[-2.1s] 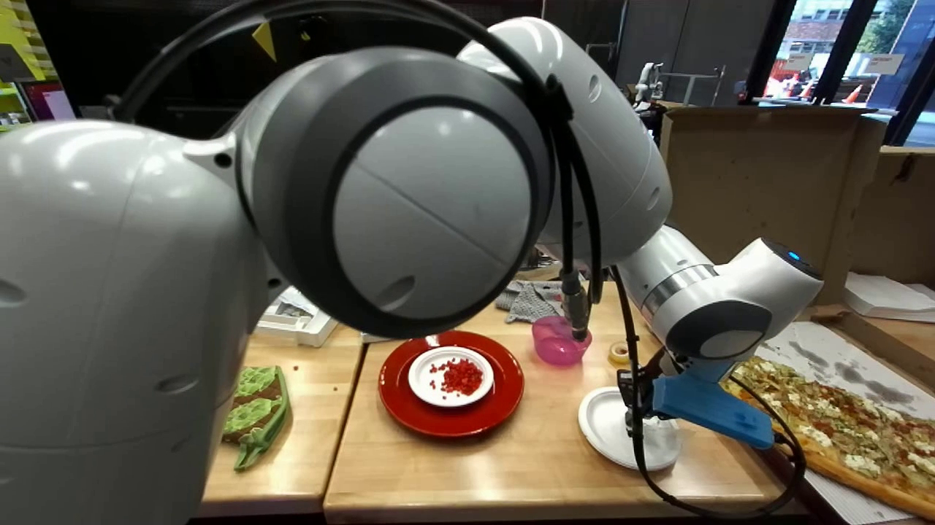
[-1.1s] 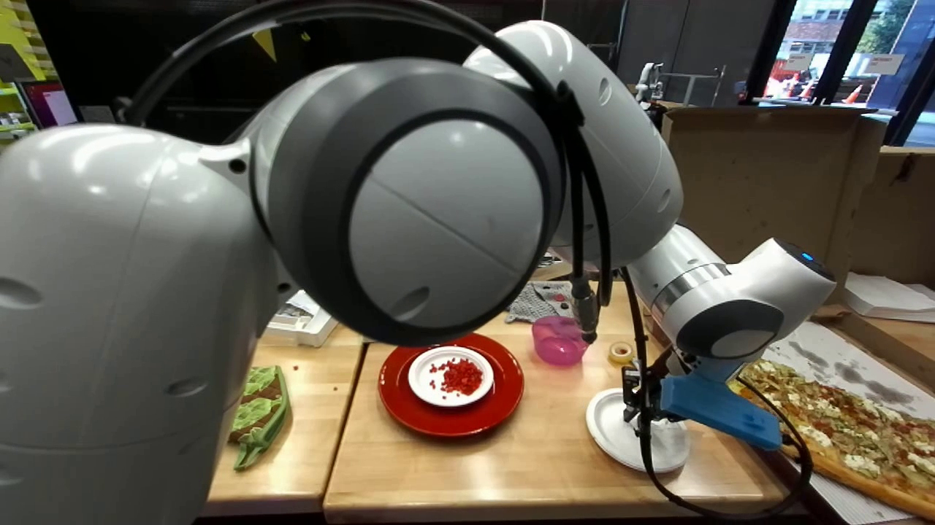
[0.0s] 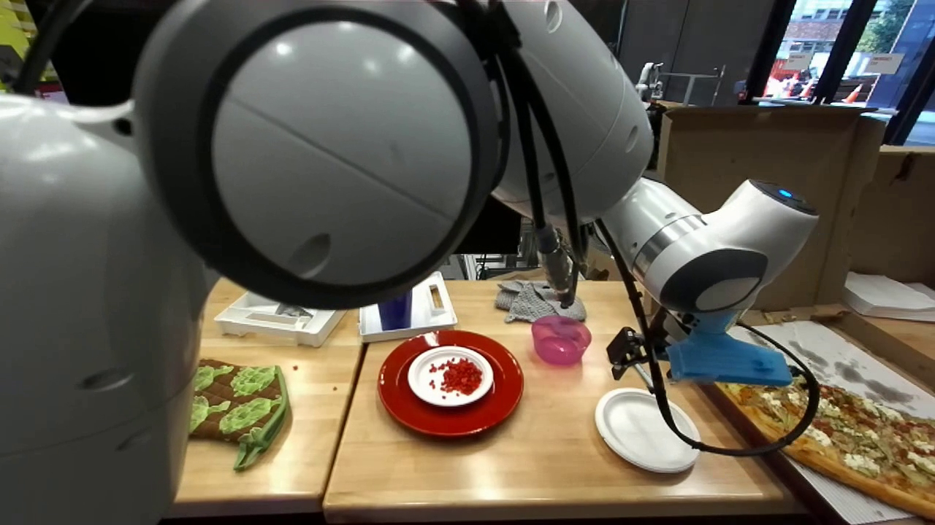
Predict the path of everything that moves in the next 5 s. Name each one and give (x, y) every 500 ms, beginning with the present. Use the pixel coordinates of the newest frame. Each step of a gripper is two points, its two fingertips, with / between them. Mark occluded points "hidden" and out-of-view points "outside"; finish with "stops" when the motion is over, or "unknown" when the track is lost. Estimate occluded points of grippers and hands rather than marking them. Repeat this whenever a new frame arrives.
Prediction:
small tape roll: hidden (621, 353) (621, 353) (621, 353) (621, 353) (621, 353) (621, 353) (621, 353) (616, 354) (608, 356) (601, 358)
gripper: (667, 381)/(616, 377) (669, 355)/(622, 364) (662, 352)/(620, 364) (658, 352)/(618, 364) (651, 358)/(614, 368) (652, 366)/(616, 374) (650, 369)/(621, 376) (652, 370)/(621, 377) (649, 370)/(619, 377) (647, 372)/(624, 378) (640, 375)/(636, 376)

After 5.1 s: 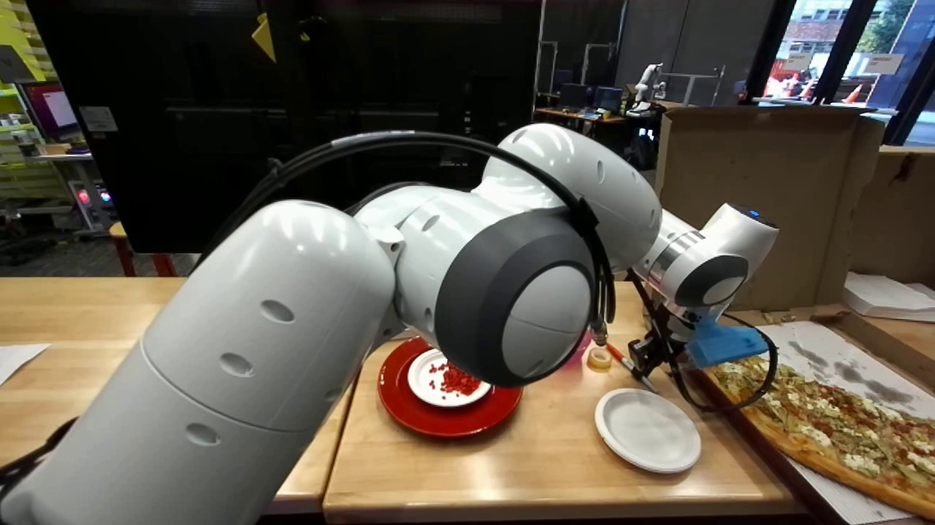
marker with orange cap: (633, 367) (636, 359) (639, 350) (636, 347) (625, 346) (607, 347) (590, 348) (569, 356) (538, 360) (505, 363) (478, 370)
gripper: (640, 375)/(636, 376) (641, 374)/(637, 375) (648, 361)/(644, 362) (647, 354)/(643, 355) (632, 353)/(627, 355) (617, 355)/(612, 357) (595, 360)/(590, 362) (576, 365)/(571, 367) (556, 360)/(551, 363) (525, 363)/(520, 367) (498, 375)/(493, 379)

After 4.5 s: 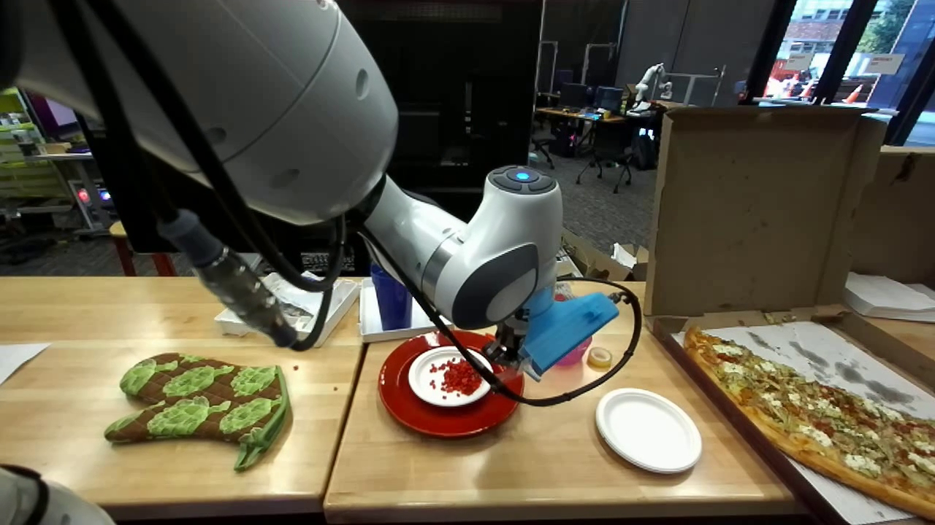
marker with orange cap: (503, 363) (477, 370) (471, 369) (490, 365) (499, 365) stops
gripper: (522, 364)/(518, 368) (496, 376)/(492, 379) (491, 373)/(487, 376) (501, 370)/(496, 373) (505, 369)/(500, 372) (505, 371)/(501, 374) (509, 369)/(498, 375) (519, 363)/(489, 377) (528, 358)/(490, 377) (540, 359)/(499, 380) (559, 378)/(511, 395)

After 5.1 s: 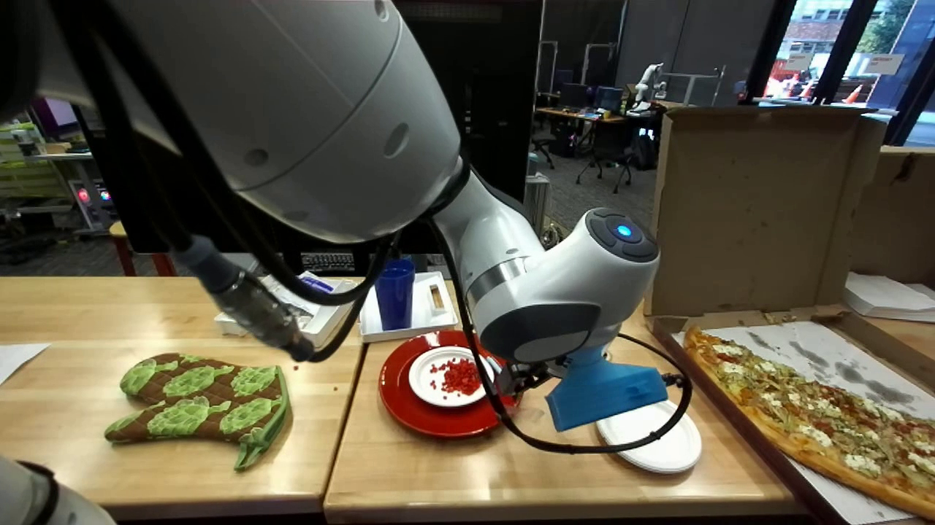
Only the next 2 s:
gripper: (565, 383)/(516, 397) (587, 400)/(532, 403) (611, 414)/(552, 418) stops

